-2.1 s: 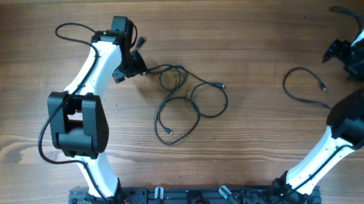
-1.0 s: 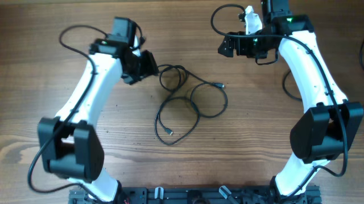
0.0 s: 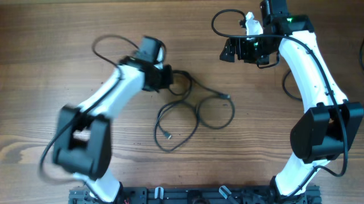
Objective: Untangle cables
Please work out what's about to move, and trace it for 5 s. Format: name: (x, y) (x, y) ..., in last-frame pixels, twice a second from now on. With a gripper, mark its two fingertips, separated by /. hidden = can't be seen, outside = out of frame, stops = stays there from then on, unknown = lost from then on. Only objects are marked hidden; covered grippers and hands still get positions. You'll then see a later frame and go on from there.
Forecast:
black USB cable: (190, 111) (175, 73) (176, 69) (190, 88) (232, 82) (288, 54) (307, 45) (301, 50) (296, 55) stops
black USB cable: (179, 102) (169, 61) (167, 58) (144, 66) (131, 68) (135, 66) (150, 65) (172, 65) (195, 65) (265, 96) (329, 121)
robot's left gripper: (170, 83)/(170, 83) (142, 34)/(142, 34) (144, 25)/(144, 25) (104, 43)/(104, 43) (72, 57)/(72, 57) (88, 59)/(88, 59) (96, 56)/(96, 56) (142, 27)/(142, 27) (156, 33)/(156, 33) (130, 63)/(148, 45) (125, 64)/(144, 46)
robot's right gripper: (221, 57)/(244, 60) (204, 47)/(222, 42) (170, 50)/(188, 40) (190, 64)/(190, 64) outside (333, 13)/(351, 28) (305, 13)/(325, 28) (195, 39)/(210, 25) (173, 29)/(174, 29) outside outside

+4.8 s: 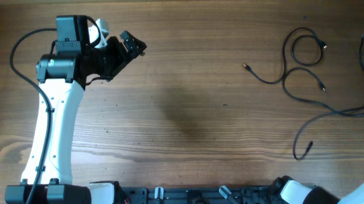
black USB cable: (327, 126) (332, 116) (333, 121) stops
robot's left gripper: (125, 63)/(145, 46) (124, 64)/(144, 46) (124, 63)/(144, 45) (124, 63)/(144, 45) (124, 63)/(144, 45) (124, 63)/(144, 45) (124, 63)/(144, 45) (123, 66)/(143, 48) (102, 83)/(132, 85) (110, 107)/(138, 112) (109, 107)/(137, 112)
robot's right gripper: outside outside (315, 30)/(328, 52) (296, 74)/(342, 73) (298, 129)/(340, 138) (299, 81)/(333, 89) (264, 103)/(293, 104) (260, 105)/(290, 103) stops

